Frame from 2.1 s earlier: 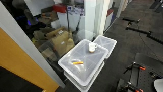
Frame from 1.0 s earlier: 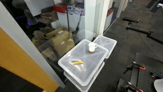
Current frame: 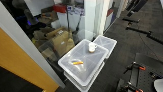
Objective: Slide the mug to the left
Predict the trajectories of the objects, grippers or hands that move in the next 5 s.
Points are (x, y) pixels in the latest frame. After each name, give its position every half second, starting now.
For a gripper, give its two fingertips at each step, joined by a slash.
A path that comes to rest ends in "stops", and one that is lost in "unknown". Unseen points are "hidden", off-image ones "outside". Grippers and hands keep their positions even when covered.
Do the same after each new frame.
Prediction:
gripper: (127, 10)/(127, 16) (121, 13)/(121, 19) (115, 18)/(115, 24) (112, 23)/(111, 29) (108, 26)/(107, 31) (104, 26)/(103, 31) (101, 28)/(100, 33) (100, 31)/(99, 36) (100, 33)/(98, 38) (99, 34)/(98, 39) (97, 37)/(96, 42)

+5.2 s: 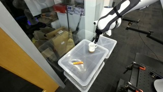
white mug: (92, 48) (92, 48) (92, 48) (92, 48) (92, 48) (92, 48) (92, 47) (91, 47) (90, 48) (88, 48) (86, 49)
gripper: (96, 38)/(95, 43) (95, 39)/(94, 44) (93, 41)/(93, 45) (93, 43)/(92, 47) (93, 45)/(92, 49) (92, 45)/(92, 50) (91, 47)/(91, 49) (91, 48)/(91, 49) (90, 49)/(90, 49) (88, 50)/(88, 50) (86, 51)/(86, 51)

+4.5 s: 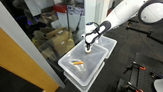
white mug: (88, 48) (86, 49) (84, 51) (83, 52) (81, 53) (80, 54) stops
gripper: (88, 50)/(88, 50) (86, 50)/(86, 51) (85, 52)/(85, 52) (83, 53)/(83, 54) (82, 55)/(82, 55) (81, 56)/(81, 57) (81, 57)/(81, 58) (81, 57)/(82, 60) (79, 57)/(81, 60) (78, 55)/(79, 58) (77, 54)/(79, 57)

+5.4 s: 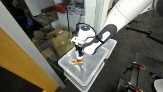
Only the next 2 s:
gripper: (77, 51)/(79, 56) (78, 45)/(80, 52) (81, 41)/(82, 48) (86, 36)/(86, 43) (89, 35)/(88, 41)

